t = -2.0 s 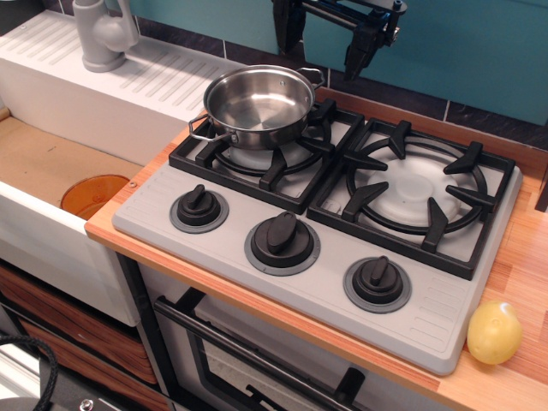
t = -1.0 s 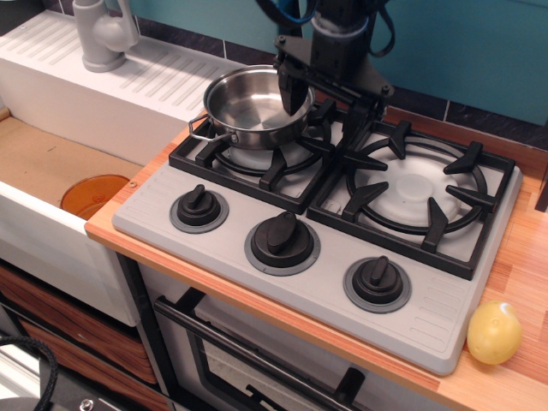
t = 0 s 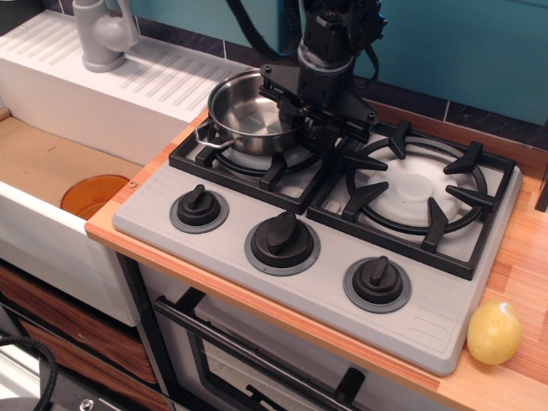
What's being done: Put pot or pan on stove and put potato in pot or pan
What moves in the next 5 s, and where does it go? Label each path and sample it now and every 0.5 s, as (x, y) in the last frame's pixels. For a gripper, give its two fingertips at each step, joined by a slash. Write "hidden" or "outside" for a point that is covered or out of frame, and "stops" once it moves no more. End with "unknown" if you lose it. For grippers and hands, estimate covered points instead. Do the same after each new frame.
steel pot with two handles: (261, 112) (263, 113) (254, 76) (326, 73) (363, 108) (399, 144) (415, 166) stops
black robot gripper: (290, 130)/(314, 149) (297, 130)/(310, 146) (294, 97)/(306, 112) (372, 102)/(383, 118) (405, 138)/(419, 152) (439, 175)/(454, 185) (450, 198)/(467, 207) (439, 184)/(481, 204) (420, 143)/(494, 183) (413, 130)/(488, 172) (404, 140)/(481, 178)

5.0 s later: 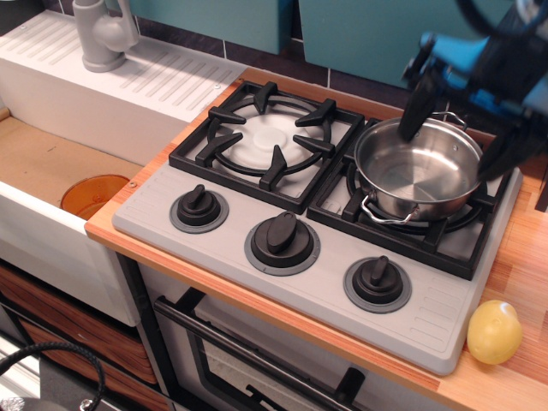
yellow toy potato: (494, 332) (494, 332) (494, 332) (494, 332) (494, 332) (497, 334) (511, 344) (506, 335) (491, 289) (482, 197) (458, 184)
black robot gripper: (404, 140)/(481, 178) (413, 243)/(496, 279) (410, 308)/(493, 338) (425, 321)/(511, 346) (439, 338)/(522, 360) (454, 352)/(532, 371) (470, 351)/(535, 370) (465, 342)/(528, 362) (446, 296)/(511, 316) (435, 209)/(505, 220) (417, 191)/(489, 204)

